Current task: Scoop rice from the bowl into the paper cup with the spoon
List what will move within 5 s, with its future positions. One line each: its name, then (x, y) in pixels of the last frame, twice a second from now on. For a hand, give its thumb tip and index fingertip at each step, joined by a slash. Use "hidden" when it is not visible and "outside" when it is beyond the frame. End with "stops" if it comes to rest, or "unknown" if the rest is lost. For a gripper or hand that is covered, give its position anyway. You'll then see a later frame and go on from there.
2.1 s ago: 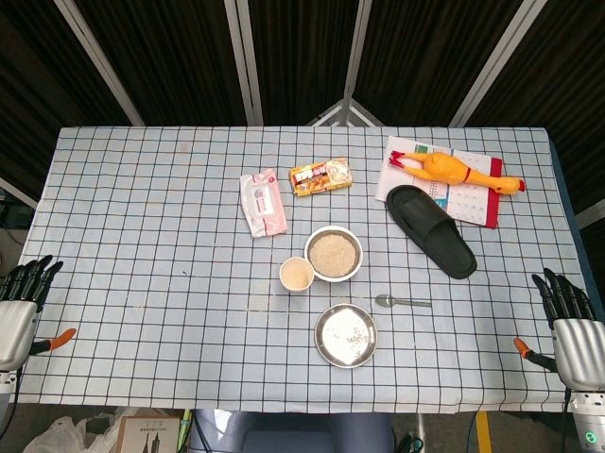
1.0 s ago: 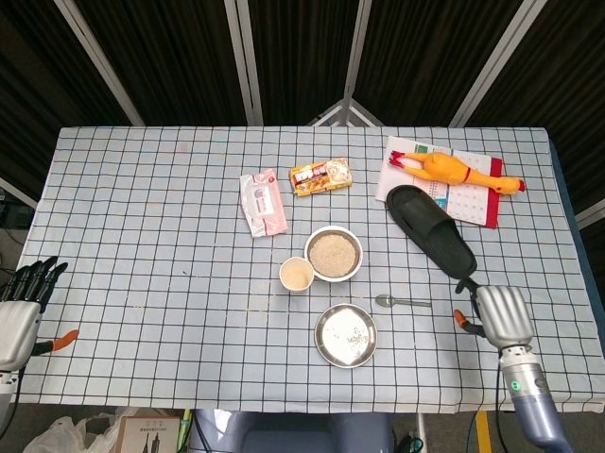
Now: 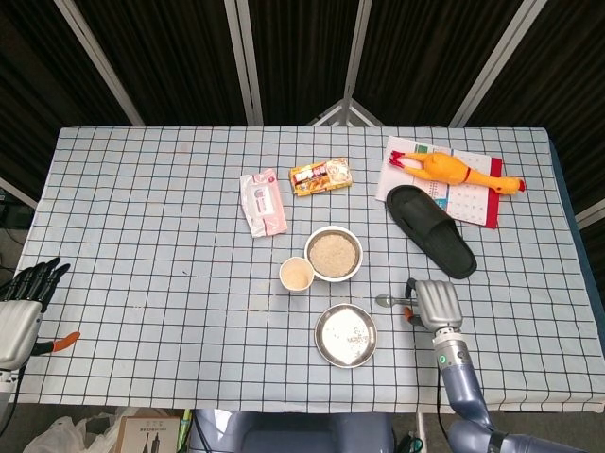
metal spoon: (402, 302) (402, 302) (402, 302) (402, 302) (402, 302) (403, 298) (404, 281) (407, 246) (371, 240) (365, 243) (363, 246)
right robot hand: (406, 309)/(407, 296) (412, 310)/(413, 299) (416, 309)/(417, 300) (421, 307)/(421, 301) (422, 307)/(422, 301) (423, 303)/(423, 298) (425, 286)/(426, 280) (430, 250)/(431, 244) (395, 241)/(393, 235) (375, 242)/(372, 235) (372, 245)/(368, 238)

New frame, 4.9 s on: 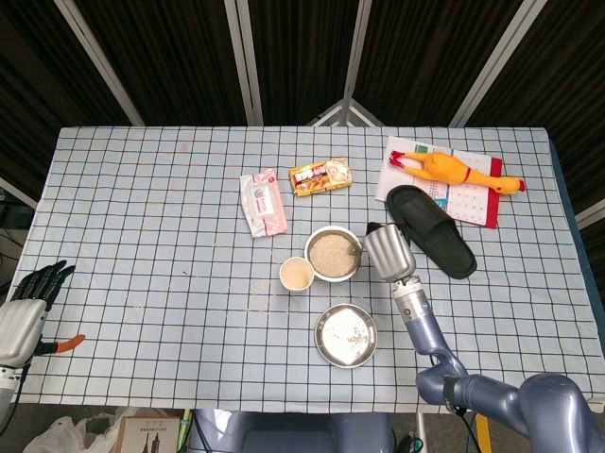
metal spoon: (365, 245) (357, 249) (352, 254) (352, 253) (352, 254) (350, 252) (352, 245) (345, 241) (333, 247) (327, 261) (325, 266)
right robot hand: (373, 244)/(370, 238) (366, 247)/(362, 241) (361, 252)/(358, 245) (367, 254)/(365, 247) (369, 255)/(368, 249) (368, 254)/(367, 248) (372, 248)/(373, 243) (366, 245)/(368, 239) (355, 249)/(355, 243) (349, 260)/(347, 254) (344, 262)/(341, 256)

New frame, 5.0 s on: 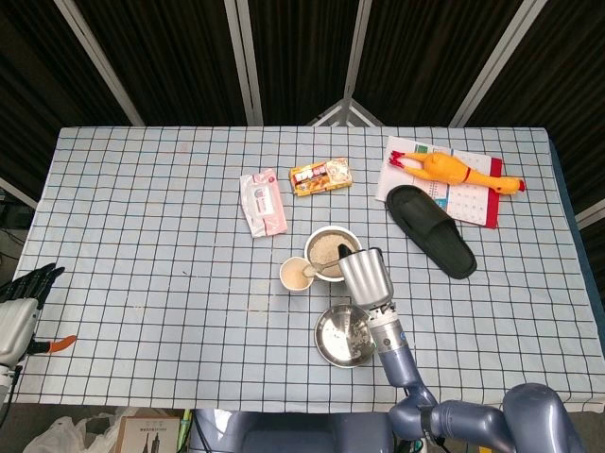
metal spoon: (325, 266) (319, 264) (313, 267) (310, 271) (306, 272) (311, 270) (325, 257) (358, 268) (367, 304) (371, 316) (374, 324)
right robot hand: (344, 262)/(341, 256) (332, 260)/(328, 255) (324, 265)/(321, 259) (320, 268)/(316, 262) (317, 267)/(313, 261) (322, 266)/(319, 260) (344, 254)/(341, 247) (383, 266)/(380, 258) (387, 301)/(385, 294) (389, 313)/(387, 306) (395, 318)/(392, 302)

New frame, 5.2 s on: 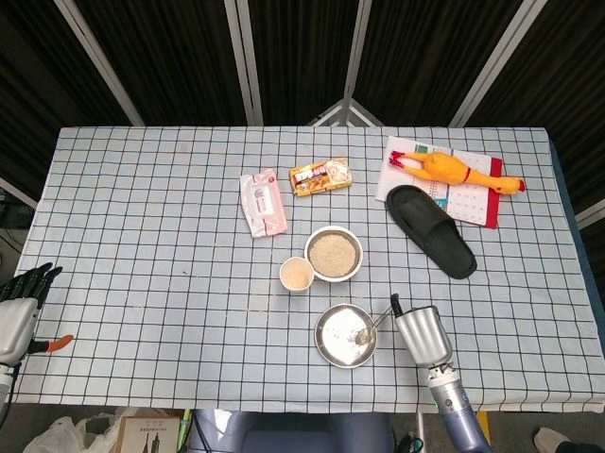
metal spoon: (374, 326) (375, 325) (375, 325) (375, 325) (375, 325) (391, 318) (417, 306) stops
black slipper: (431, 232) (431, 232) (431, 232) (431, 232) (431, 232) (431, 232) (431, 232) (431, 232) (433, 231) (412, 203) (348, 191)
right robot hand: (398, 319)/(394, 296) (450, 310)/(441, 274) (501, 341)/(507, 283) (517, 353)/(528, 287) (517, 351)/(529, 286) (517, 350)/(529, 286) stops
human hand: outside outside outside outside (404, 309)/(383, 292) (418, 306)/(403, 293) (442, 301)/(436, 296) (435, 310)/(432, 304) (437, 251)/(401, 229) (413, 191)/(399, 168) (438, 189)/(434, 169)

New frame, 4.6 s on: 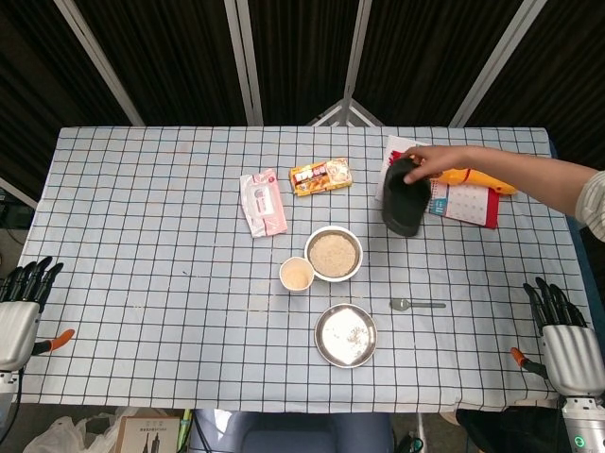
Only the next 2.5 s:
black slipper: (406, 196) (333, 189) (275, 184) stops
yellow rubber chicken: (455, 172) (452, 173) (427, 169) (374, 156) (386, 157) (379, 159)
red and white desk calendar: (440, 182) (440, 182) (440, 182) (440, 183) (455, 180) (475, 174)
human hand: (406, 180)/(400, 158) (446, 191)/(443, 172) (454, 196)/(455, 180) (420, 185)/(423, 165) (480, 162)/(484, 139) (493, 127)/(494, 118)

